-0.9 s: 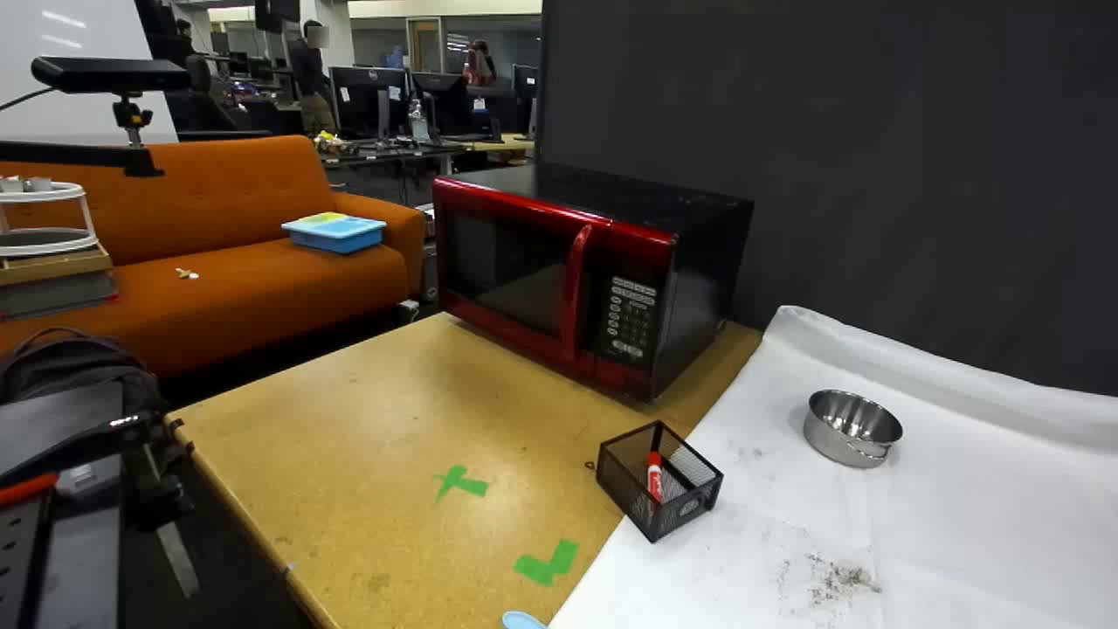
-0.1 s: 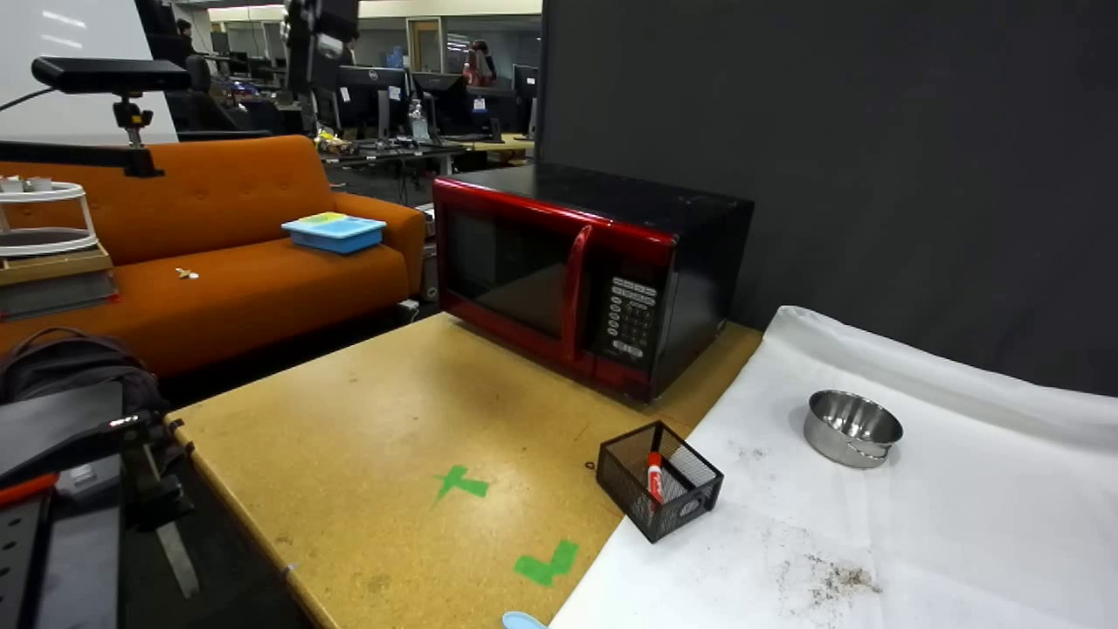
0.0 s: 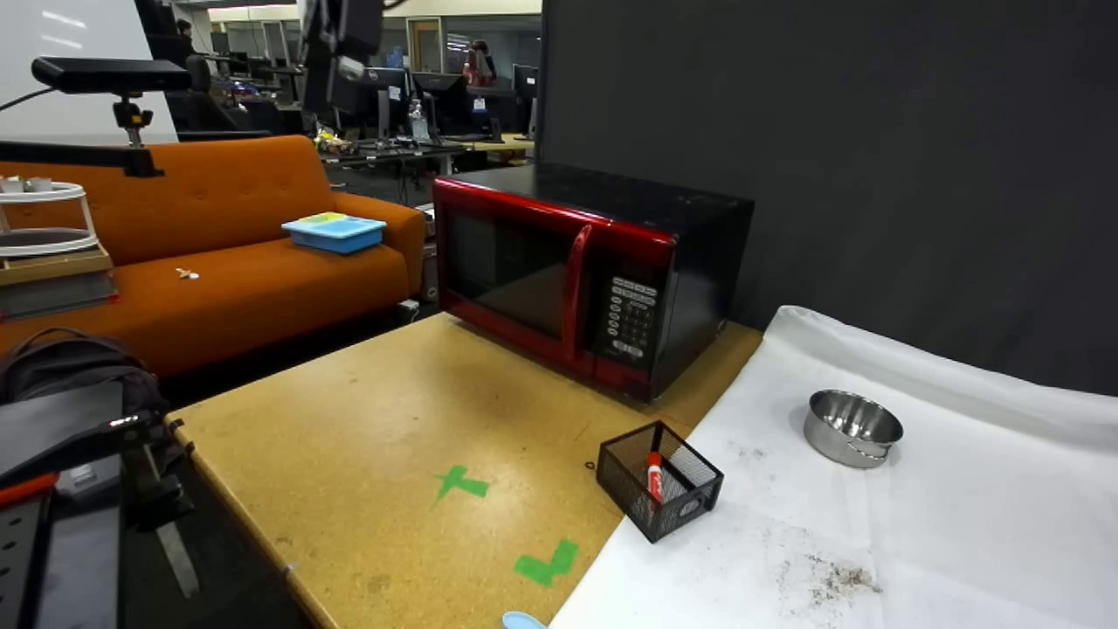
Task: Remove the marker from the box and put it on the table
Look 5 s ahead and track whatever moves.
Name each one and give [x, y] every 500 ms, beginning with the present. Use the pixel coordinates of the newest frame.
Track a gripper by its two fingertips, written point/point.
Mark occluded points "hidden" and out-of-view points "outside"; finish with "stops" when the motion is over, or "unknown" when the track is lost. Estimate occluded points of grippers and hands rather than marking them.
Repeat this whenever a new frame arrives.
gripper: [353, 109]/[323, 112] [522, 210]/[458, 194] [598, 282]/[516, 258] [589, 296]/[507, 267] [657, 340]/[570, 316] [680, 377]/[601, 352] [700, 391]/[622, 378] [697, 403]/[619, 391] [685, 439]/[636, 433] [672, 457]/[663, 456] [669, 488]/[650, 485]

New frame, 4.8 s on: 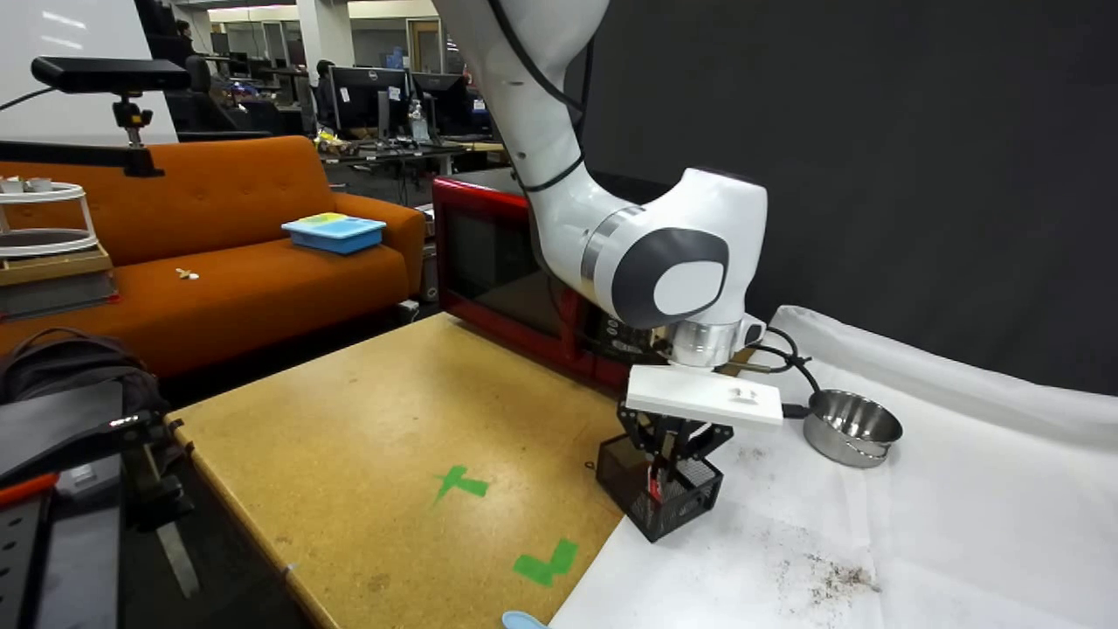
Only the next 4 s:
red and white marker: [655, 480] [658, 480] [664, 472] [668, 439] [652, 425] [596, 467] [548, 503] stops
gripper: [669, 476]/[656, 474] [668, 499]/[645, 494] [666, 492]/[652, 489] [688, 442]/[674, 440] [653, 427]/[639, 425] [571, 475]/[556, 474] [556, 504]/[541, 505] [591, 502]/[537, 506] [619, 473]/[546, 480]

